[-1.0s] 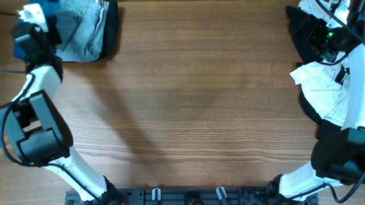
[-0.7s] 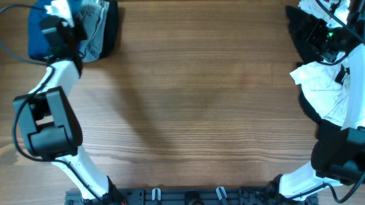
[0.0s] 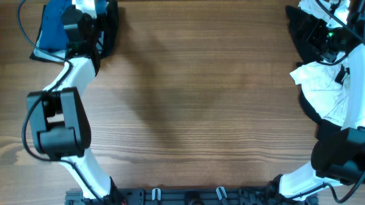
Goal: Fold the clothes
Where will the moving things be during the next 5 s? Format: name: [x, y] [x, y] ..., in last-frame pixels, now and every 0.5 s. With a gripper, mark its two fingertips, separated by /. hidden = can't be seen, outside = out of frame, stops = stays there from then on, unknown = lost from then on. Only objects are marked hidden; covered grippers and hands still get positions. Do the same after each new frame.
folded blue shirt: [73, 24] [74, 25] [77, 25] [81, 26] stops
robot's left gripper: [83, 1]/[112, 2] outside [72, 10]/[96, 5] [78, 14]/[102, 9] outside outside stops
robot's right gripper: [292, 30]/[315, 45] [291, 31]/[314, 47] [291, 32]/[314, 47] [290, 33]/[314, 48] [292, 29]/[317, 41] [311, 35]/[352, 36] [307, 32]/[346, 33] [254, 92]/[286, 86] [246, 111]/[277, 103] stops

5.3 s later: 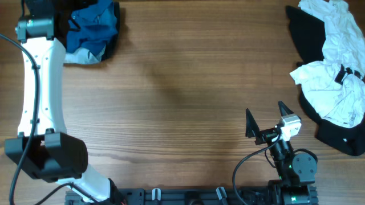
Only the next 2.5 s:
robot's left gripper: outside [85, 40]/[118, 38] [92, 103]/[120, 100] [93, 110]/[121, 107] stops

